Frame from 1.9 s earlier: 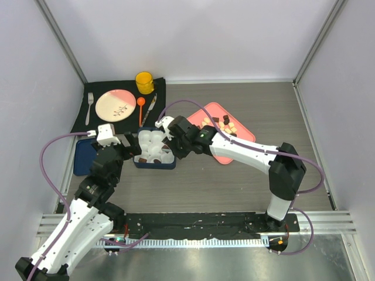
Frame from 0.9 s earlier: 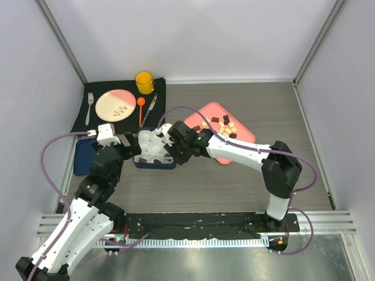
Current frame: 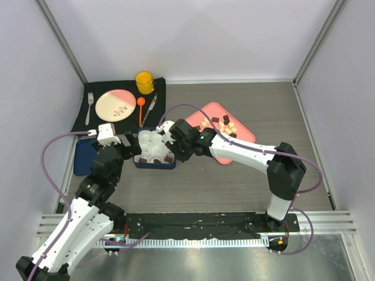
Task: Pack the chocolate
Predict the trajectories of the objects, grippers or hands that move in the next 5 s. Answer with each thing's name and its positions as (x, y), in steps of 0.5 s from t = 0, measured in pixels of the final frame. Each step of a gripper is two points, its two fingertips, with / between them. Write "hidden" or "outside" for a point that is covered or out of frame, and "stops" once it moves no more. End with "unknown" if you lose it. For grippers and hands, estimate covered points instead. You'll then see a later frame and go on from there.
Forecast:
white chocolate piece: (221, 130) hidden hidden hidden hidden hidden hidden hidden hidden (190, 122) (166, 136)
robot's right gripper: (178, 157)/(180, 154) (203, 134)/(207, 133) (222, 130)/(226, 130) (222, 134)/(227, 135) (221, 137)/(227, 137) (220, 133)/(226, 134) (220, 134)/(225, 135) (218, 135)/(223, 136) (219, 135)/(223, 136) (198, 131)/(202, 129) (177, 144)/(180, 141)

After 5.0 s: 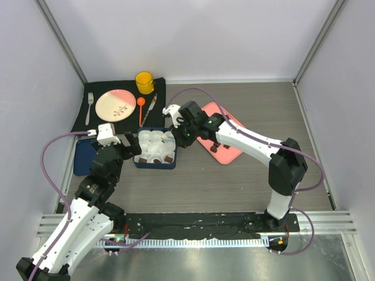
white chocolate piece: (165, 136) (166, 144) (168, 145) (168, 145) (168, 146) (169, 149) stops
robot's right gripper: (177, 144)/(180, 141) (181, 147)/(182, 144) (181, 147)/(183, 144) (182, 148)/(183, 145) (181, 148)/(182, 144) (180, 149)/(182, 144) (182, 142)/(183, 138) (215, 132)/(218, 131) (232, 136)/(236, 135) stops

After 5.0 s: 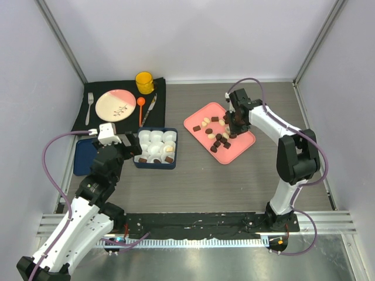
white chocolate piece: (228, 131) (228, 131) (227, 129) (227, 128) (194, 128) (164, 130) (154, 141) (152, 144) (153, 146) (154, 147) (155, 149)
robot's right gripper: (233, 135)/(237, 134) (231, 134)/(236, 133) (231, 135)/(236, 134) (231, 135)/(235, 135) (209, 130)/(212, 128) (178, 137)/(180, 134) (167, 148)/(169, 145) (165, 150)/(166, 147) (167, 153)/(169, 150) stops

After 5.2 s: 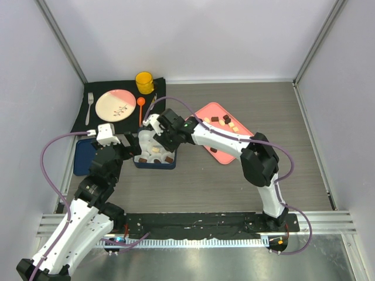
white chocolate piece: hidden hidden (226, 135) (226, 135) (226, 135) (226, 135) (226, 135) (215, 127) (185, 116) (164, 126) (143, 140)
robot's right gripper: (167, 149)/(170, 144) (187, 130)/(191, 127) (229, 137)/(233, 136) (233, 140)/(238, 139) (231, 140)/(236, 138) (231, 141)/(236, 139) (232, 142)/(236, 141) (232, 133)/(235, 132) (200, 125)/(203, 122) (166, 139)/(168, 136) (155, 148)/(157, 145)

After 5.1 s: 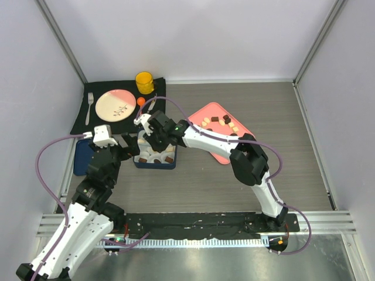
white chocolate piece: (141, 141) (141, 143) (142, 146) (143, 148) stops
robot's right gripper: (154, 149)/(157, 146) (154, 152)/(156, 149) (153, 154)/(156, 151) (152, 154)/(155, 149) (153, 150)/(156, 146) (180, 133)/(183, 130) (220, 141)/(224, 140) (232, 150)/(237, 149) stops

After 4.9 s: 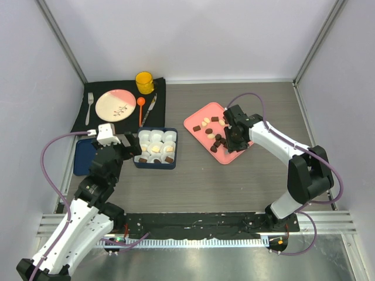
dark oval chocolate: hidden hidden hidden (233, 136) (233, 136) (233, 136) (230, 137) stops
robot's right gripper: (231, 152)/(236, 151) (231, 147)/(235, 146) (231, 145)/(236, 144) (240, 136)/(244, 136) (243, 136)/(247, 136) (240, 136)/(244, 136) (238, 138)/(242, 138) (236, 141)/(241, 141) (233, 136)/(238, 135) (231, 138)/(236, 137) (232, 141)/(237, 140)

